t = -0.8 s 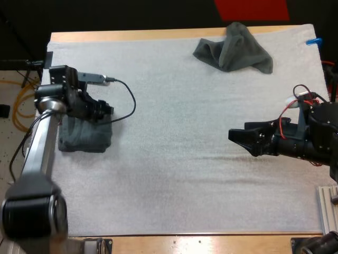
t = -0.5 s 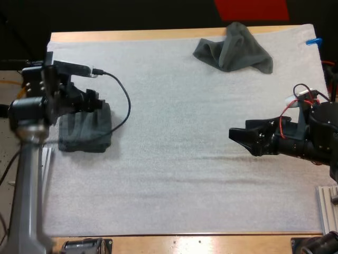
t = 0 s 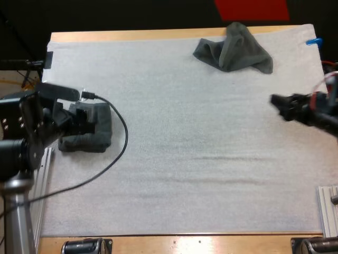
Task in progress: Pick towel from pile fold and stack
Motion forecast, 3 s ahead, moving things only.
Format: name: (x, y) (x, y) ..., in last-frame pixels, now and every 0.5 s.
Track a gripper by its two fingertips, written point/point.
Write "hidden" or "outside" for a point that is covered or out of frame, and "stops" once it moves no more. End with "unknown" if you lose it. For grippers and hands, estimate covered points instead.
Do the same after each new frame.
robot's left gripper: (64, 105)/(89, 105) (70, 114)/(98, 121) (56, 176)/(86, 184) (65, 221)/(91, 227) (77, 204)/(102, 211) (84, 182)/(108, 188) (84, 182)/(108, 188)
robot's right gripper: (272, 100)/(295, 91) (316, 114)/outside (321, 160)/outside (312, 180)/outside (313, 178)/outside (305, 177)/(335, 171) (305, 177)/(334, 172)

